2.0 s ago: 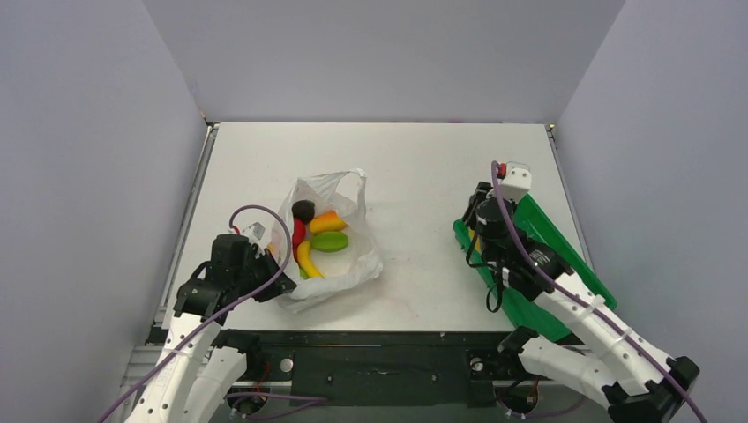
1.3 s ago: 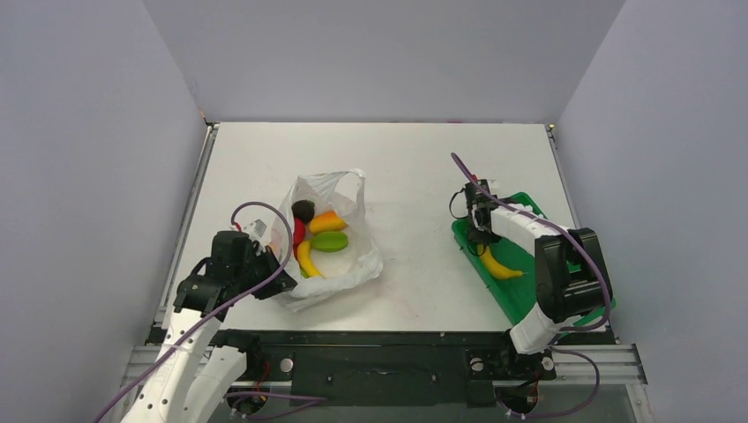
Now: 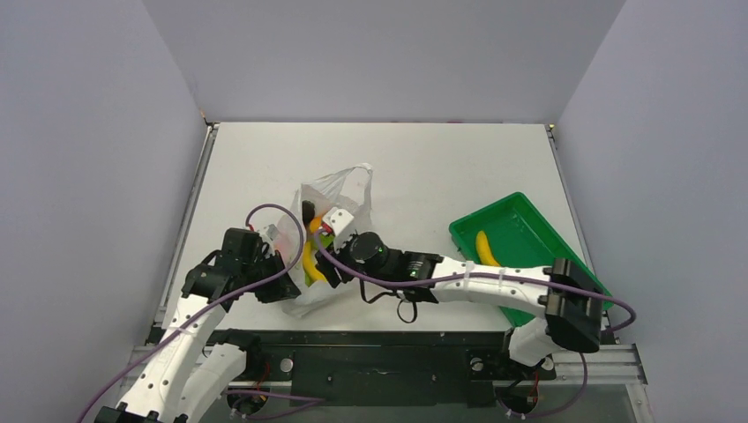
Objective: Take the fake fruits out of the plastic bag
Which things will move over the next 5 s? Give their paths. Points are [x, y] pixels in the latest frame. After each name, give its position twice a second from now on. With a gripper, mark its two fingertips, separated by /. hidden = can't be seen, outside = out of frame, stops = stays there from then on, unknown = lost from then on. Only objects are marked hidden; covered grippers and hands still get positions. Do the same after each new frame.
green starfruit: [330, 241] hidden hidden [338, 249] [340, 251] [340, 248] [343, 260] [403, 237] hidden hidden [498, 228]
robot's right gripper: [317, 265]/[332, 248] [318, 244]/[335, 223] [321, 243]/[339, 224] [318, 247]/[334, 231] [323, 243]/[333, 234] [318, 235]/[329, 226] [318, 248]/[328, 240] [376, 208]/[390, 202] [496, 201]/[510, 209] [516, 220]/[526, 230] [509, 218]/[515, 230]

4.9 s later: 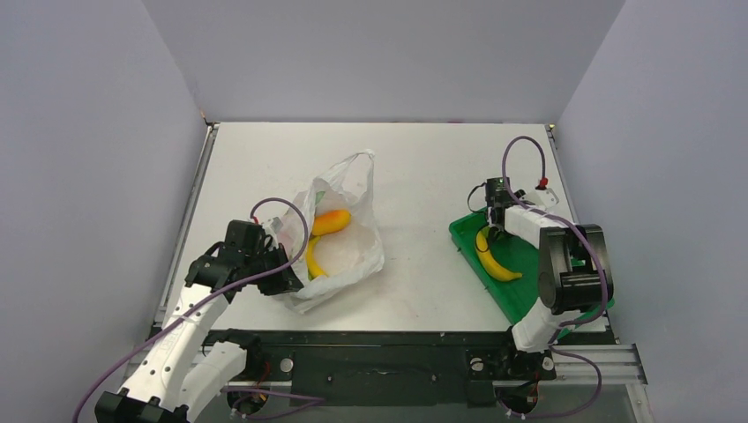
white plastic bag: [330, 238] [330, 238] [330, 238] [328, 239] [326, 242] [323, 247] [320, 251] [320, 250] [320, 248] [324, 246] [326, 244]
yellow banana: [313, 258] [313, 258] [313, 258] [312, 261] [311, 262] [310, 260] [309, 258] [308, 251] [309, 247] [328, 253] [412, 210]
orange mango: [331, 222] [331, 222] [331, 222] [331, 224] [333, 226] [337, 232] [340, 237] [342, 237] hidden [340, 234] [340, 234]
robot's right gripper: [508, 217]/[515, 228] [504, 207]/[521, 232] [446, 190]/[478, 198] [322, 259]/[336, 242] [306, 268]/[323, 251] [296, 280]/[316, 257] [315, 266]/[324, 258] [311, 250]/[320, 243] [310, 263]/[317, 256] [333, 276]/[338, 266] [401, 229]/[411, 223]

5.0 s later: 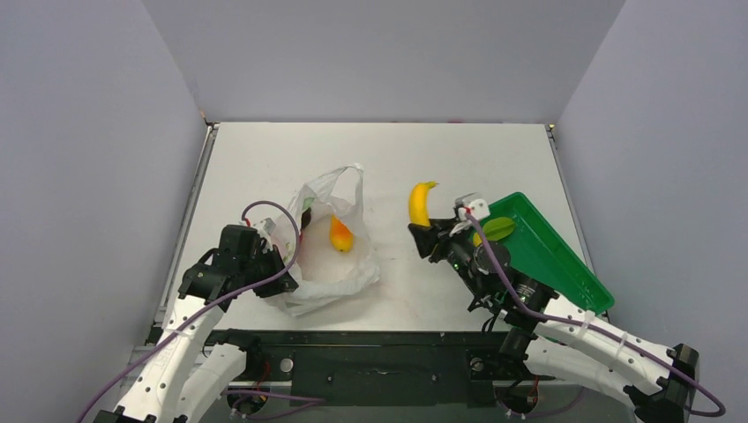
green starfruit: [498, 228] [498, 228] [497, 226] [488, 219] stops
yellow banana: [418, 207] [496, 239] [504, 242] [505, 239] [508, 233] stops
orange mango: [340, 234] [340, 234] [340, 234] [340, 234] [340, 234] [340, 234] [340, 234] hidden [334, 230] hidden [328, 223]
robot's right gripper: [411, 224]/[421, 219] [517, 225]/[526, 233] [511, 231]/[519, 238] [499, 228]/[517, 240] [494, 209]/[521, 225] [392, 228]/[417, 217] [315, 262]/[338, 249] [318, 240]/[347, 236] [327, 235]/[355, 233] [328, 228]/[345, 226] [330, 233]/[348, 229]

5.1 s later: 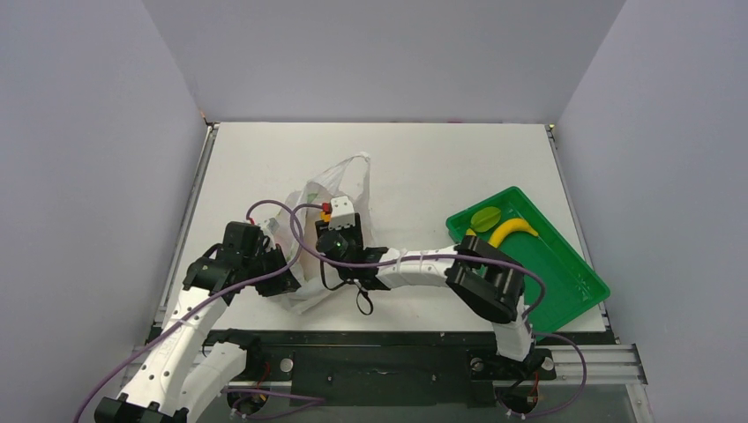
orange mango: [328, 223] [351, 224] [406, 227] hidden hidden hidden [517, 244] stops
round green fruit: hidden hidden hidden hidden hidden hidden hidden hidden [307, 286] hidden [323, 283]
robot's left gripper: [299, 286]/[301, 286] [299, 286]/[301, 286] [300, 286]/[301, 286] [300, 286]/[302, 286] [300, 283]/[301, 282] [306, 294]/[308, 294] [310, 304]/[312, 303] [304, 307]/[306, 306] [297, 307]/[299, 306] [317, 252]/[319, 252] [303, 299]/[305, 299]
robot's right gripper: [327, 232]/[345, 228] [315, 242]/[333, 235] [397, 242]/[416, 239] [506, 230]/[521, 243] [517, 245]/[530, 260] [503, 239]/[524, 261] [489, 213]/[520, 231] [363, 244]/[385, 235] [305, 271]/[319, 261] [297, 262]/[317, 250] [295, 268]/[317, 254]

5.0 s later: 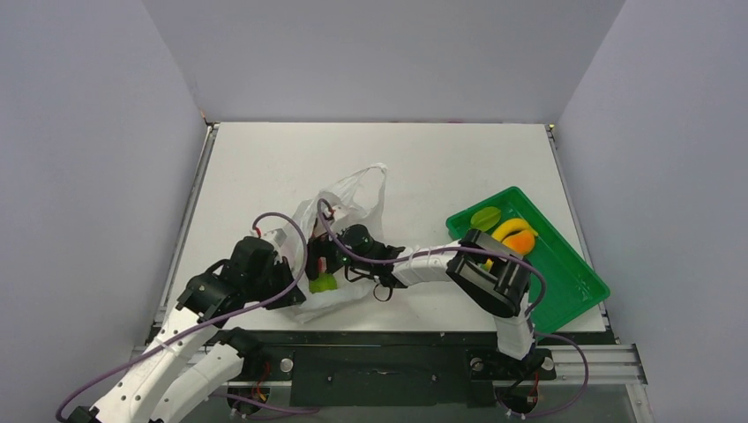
round green fruit: [323, 283] hidden hidden hidden hidden hidden hidden hidden [533, 264] stops
robot's right gripper: [295, 267]/[317, 253] [311, 278]/[337, 263] [320, 272]/[338, 262] [309, 251]/[328, 240] [366, 266]/[385, 255] [446, 238]/[467, 241] [527, 233]/[545, 249] [543, 257]/[557, 275] [536, 247]/[558, 273] [517, 219]/[545, 240] [366, 246]/[392, 233]

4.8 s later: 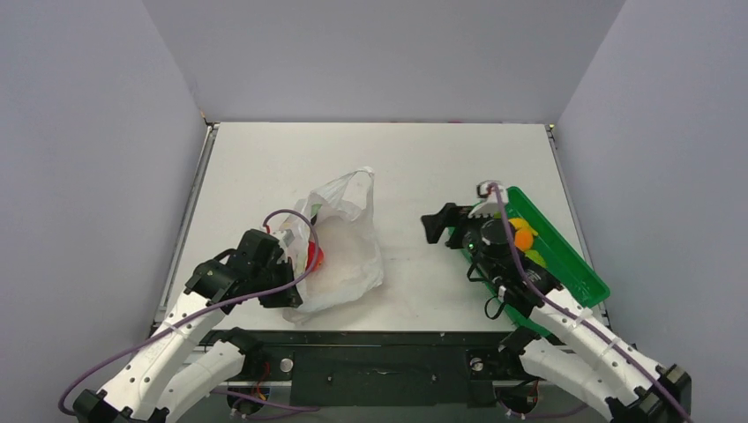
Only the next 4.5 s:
red apple: [312, 256] [308, 258] [310, 265] [312, 263] [316, 259] [322, 254] [373, 232] [457, 230] hidden hidden
robot's right gripper: [422, 218]/[451, 217] [316, 266]/[338, 248] [300, 268]/[326, 247] [294, 259]/[320, 242] [295, 261]/[316, 247] [308, 255]/[330, 239] [350, 241]/[373, 226] [455, 200]/[480, 210] [545, 231]/[557, 258] [578, 261]/[582, 289]

